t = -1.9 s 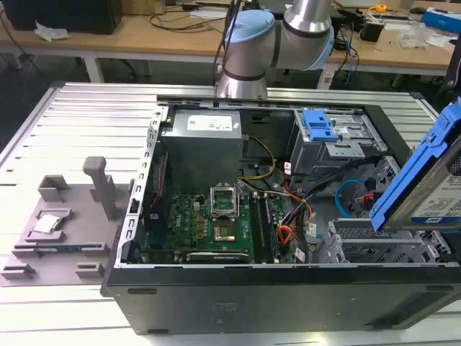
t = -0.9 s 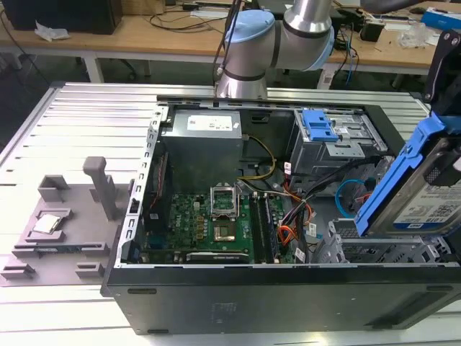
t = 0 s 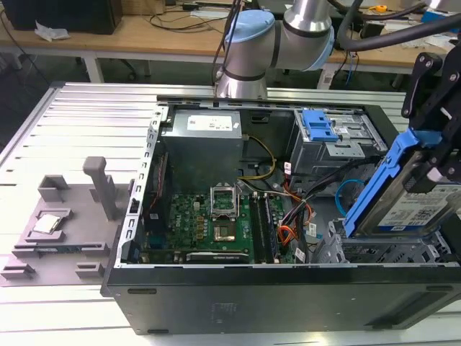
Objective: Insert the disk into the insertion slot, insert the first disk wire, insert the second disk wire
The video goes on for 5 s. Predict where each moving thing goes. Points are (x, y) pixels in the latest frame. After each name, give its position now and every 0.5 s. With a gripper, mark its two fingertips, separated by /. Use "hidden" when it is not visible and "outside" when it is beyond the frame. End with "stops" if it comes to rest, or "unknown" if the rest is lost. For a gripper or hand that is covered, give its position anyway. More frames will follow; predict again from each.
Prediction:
hard disk in blue caddy: (421, 188) (415, 190) (411, 192) (406, 195) (402, 199) (399, 202) (397, 205) (394, 208) (388, 215) (380, 226) (377, 230)
gripper: (401, 165)/(413, 185) (394, 167)/(406, 187) (389, 170)/(400, 190) (386, 175)/(396, 194) (381, 181)/(391, 200) (378, 187)/(387, 206) (374, 192)/(383, 211) (373, 194)/(382, 213) stops

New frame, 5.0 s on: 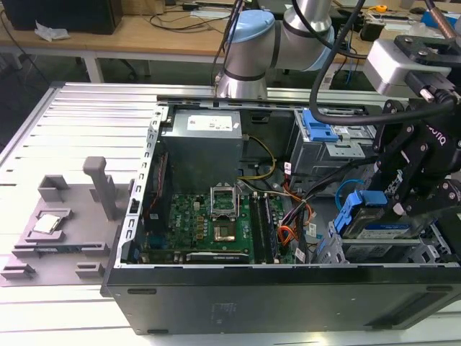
hard disk in blue caddy: (377, 230) (369, 243) (366, 249) stops
gripper: (372, 191)/(383, 215) (377, 181)/(389, 205) (377, 190)/(382, 200) (376, 201)/(377, 202) (387, 203)/(388, 204) (390, 204)/(390, 204) (390, 204)/(391, 204) (390, 203)/(391, 204) (387, 197)/(394, 211) (384, 189)/(395, 211) (382, 184)/(392, 206)

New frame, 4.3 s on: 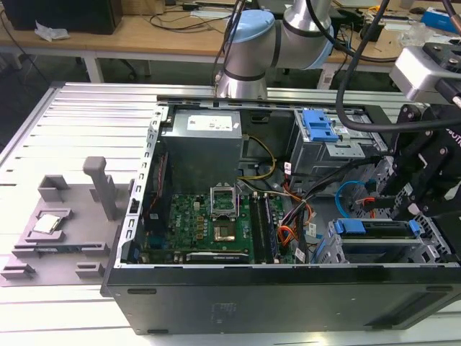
gripper: (385, 192)/(397, 215) (382, 186)/(393, 208) (381, 184)/(392, 205) (381, 183)/(392, 205) (380, 181)/(390, 202) (378, 177)/(389, 197) (376, 172)/(386, 192) (375, 172)/(384, 191) (374, 173)/(384, 192) (382, 174)/(392, 193) (383, 177)/(393, 196)

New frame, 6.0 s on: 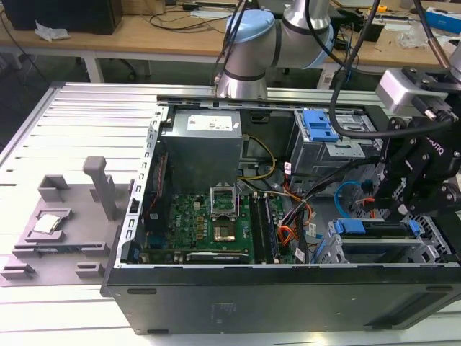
red and orange power wire with black plug: (373, 203) (374, 206) (375, 207) (375, 207) (376, 209) (378, 210) stops
gripper: (379, 195)/(389, 215) (378, 197)/(389, 217) (382, 204)/(385, 210) (383, 206)/(385, 210) (390, 209)/(392, 213) (390, 213)/(392, 217) (391, 215)/(393, 219) (391, 217)/(394, 221) (391, 218)/(393, 222) (389, 216)/(394, 225) (393, 212)/(398, 221)

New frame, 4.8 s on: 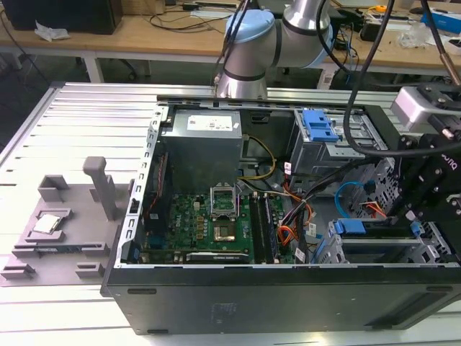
gripper: (391, 215)/(395, 223) (397, 207)/(402, 215) (405, 201)/(406, 204) (409, 198)/(410, 198) (409, 198)/(410, 198) (409, 198)/(410, 198) (409, 197)/(410, 199) (405, 192)/(414, 205) (397, 184)/(406, 196) (386, 177)/(394, 188) (371, 178)/(379, 190)

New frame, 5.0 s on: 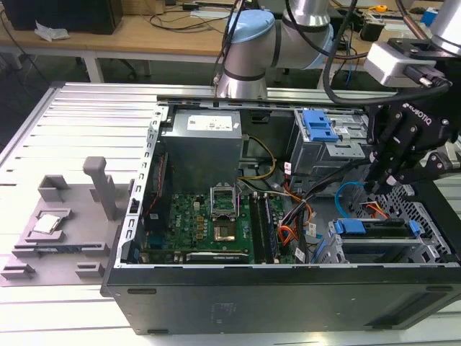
blue data wire with black plug: (349, 192) (349, 192) (350, 192) (351, 193) (352, 197) (353, 201) (354, 205) (356, 205) stops
gripper: (371, 178)/(379, 190) (365, 179)/(373, 190) (363, 181)/(371, 192) (365, 185)/(368, 189) (368, 190)/(371, 194) (372, 203)/(375, 207) (370, 210)/(372, 214) (374, 214)/(376, 218) (376, 214)/(379, 218) stops

